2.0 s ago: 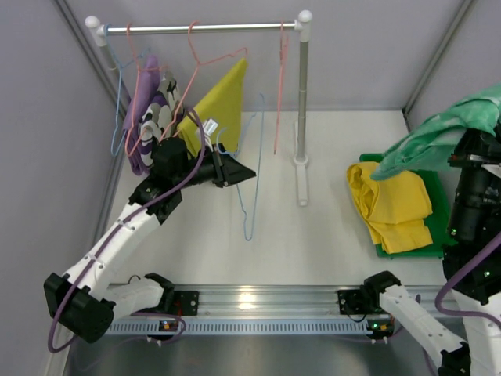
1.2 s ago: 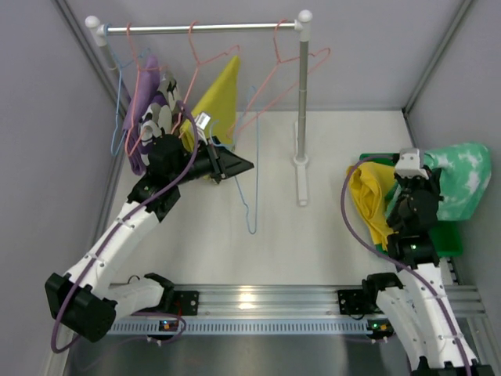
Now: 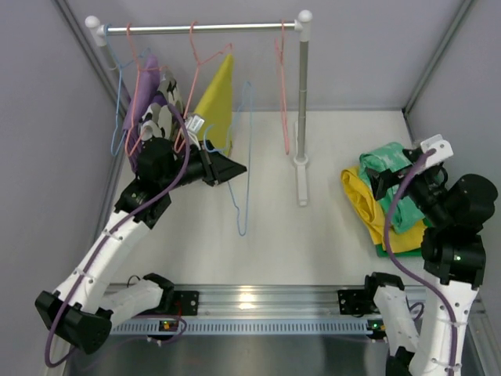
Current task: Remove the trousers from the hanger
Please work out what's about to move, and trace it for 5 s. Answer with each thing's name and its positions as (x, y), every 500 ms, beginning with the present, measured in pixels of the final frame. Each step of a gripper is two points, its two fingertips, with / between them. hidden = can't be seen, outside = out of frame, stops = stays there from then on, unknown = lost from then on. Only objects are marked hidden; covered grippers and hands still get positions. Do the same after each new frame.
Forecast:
blue wire hanger: (236, 156) (237, 145) (238, 145) (242, 145) (252, 143) (260, 142) (266, 122) (261, 83) (255, 79) (246, 77) (245, 84)
robot's left gripper: (246, 168)/(246, 168) (248, 150)/(248, 149) (249, 150)/(249, 150) (249, 150)/(250, 150) (234, 153)/(252, 147) (206, 140)/(230, 144) (186, 135)/(214, 139) (176, 133)/(204, 133) (178, 134)/(206, 134) (174, 125)/(204, 126) (174, 98)/(206, 102)
robot's right gripper: (368, 166)/(402, 150) (286, 186)/(295, 170) (242, 187)/(255, 170) (235, 178)/(235, 177) (251, 163)/(251, 163) (259, 154)/(259, 154) (268, 130)/(269, 130) (260, 84)/(261, 84) (248, 85)/(249, 85) (232, 107)/(249, 110) (246, 119)/(272, 115)

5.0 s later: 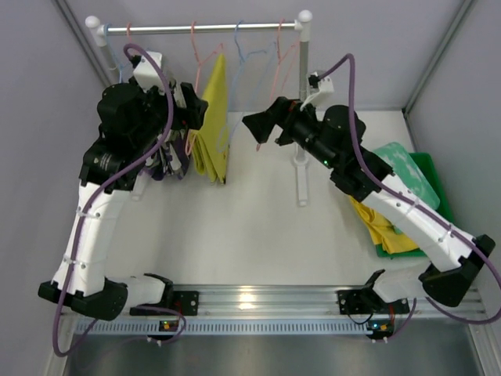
olive-yellow trousers: (211, 122) (213, 121) (211, 122) (214, 122) (214, 119) (215, 120) (216, 120) (209, 114) (206, 131) (202, 132) (201, 125)
pink wire hanger: (203, 86) (204, 86) (203, 86) (204, 87) (207, 87) (208, 87) (207, 86) (202, 84) (197, 98) (192, 95) (186, 86)
robot's left gripper: (174, 99)/(206, 103) (187, 99)/(210, 98) (206, 98)/(217, 95) (209, 95)/(213, 93) (217, 99)/(220, 96) (220, 97)/(220, 97) (219, 92)/(219, 92) (216, 96)/(216, 96) (211, 108)/(211, 108) (208, 106)/(208, 106) (203, 97)/(203, 97)
robot's right gripper: (244, 118)/(269, 115) (272, 130)/(299, 118) (277, 135)/(305, 122) (279, 134)/(307, 122) (279, 134)/(307, 122) (279, 134)/(306, 123) (277, 137)/(305, 124) (274, 150)/(300, 135) (259, 189)/(278, 158) (225, 223)/(241, 190) (217, 218)/(235, 189)

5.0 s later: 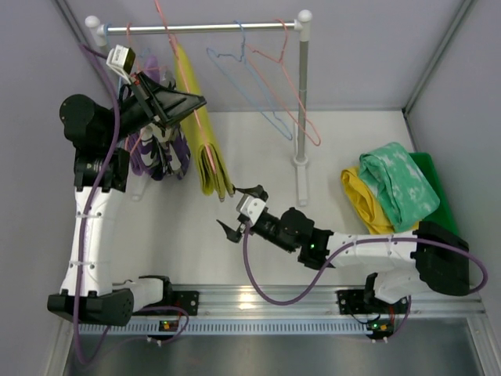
olive-yellow trousers: (201, 125) (197, 130) (195, 130) (194, 128) (205, 148) (220, 149) (227, 152) (268, 108) (415, 89) (438, 199) (418, 198)
pink wire hanger: (186, 86) (184, 87) (182, 89) (180, 92) (193, 105) (196, 110) (205, 135) (210, 154) (213, 157) (215, 159) (217, 156)
robot's left gripper: (204, 97)/(203, 97) (201, 96)/(201, 96) (197, 95)/(197, 95) (197, 100)/(197, 100) (208, 114)/(208, 114) (211, 119)/(211, 119) (220, 143)/(220, 143) (223, 165)/(224, 165) (225, 167)/(225, 167) (228, 169)/(228, 169) (229, 166)/(230, 166)
robot's right gripper: (217, 219)/(235, 189) (209, 206)/(229, 178) (206, 193)/(228, 167) (207, 177)/(231, 152) (204, 157)/(229, 135) (222, 144)/(223, 143) (233, 138)/(235, 137) (277, 90)/(279, 89) (439, 58)/(440, 58) (477, 164)/(479, 165) (420, 183)/(421, 183)

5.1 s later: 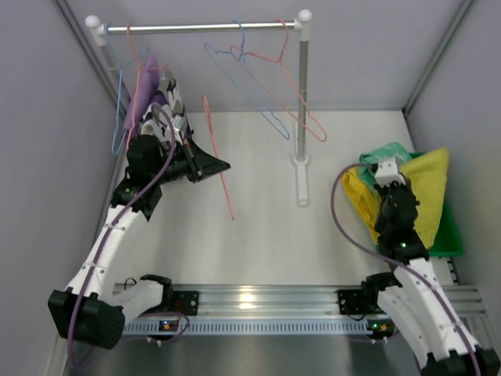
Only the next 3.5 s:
olive-yellow trousers: (415, 197) (403, 204) stops
pink wire hanger: (218, 156) (221, 157) (221, 136) (222, 102) (215, 80) (215, 80) (214, 87) (211, 88)
robot's left gripper: (230, 166)/(230, 165) (232, 167)/(233, 167) (231, 154)/(231, 154) (236, 112)/(236, 112) (228, 90)/(228, 90) (223, 94)/(232, 86) (195, 115)/(215, 116) (159, 162)/(189, 169)
robot's right gripper: (408, 180)/(410, 180) (387, 154)/(420, 148) (383, 159)/(421, 143) (377, 147)/(415, 132) (376, 145)/(414, 131) (375, 144)/(413, 132) (367, 150)/(403, 139) (351, 166)/(380, 159)

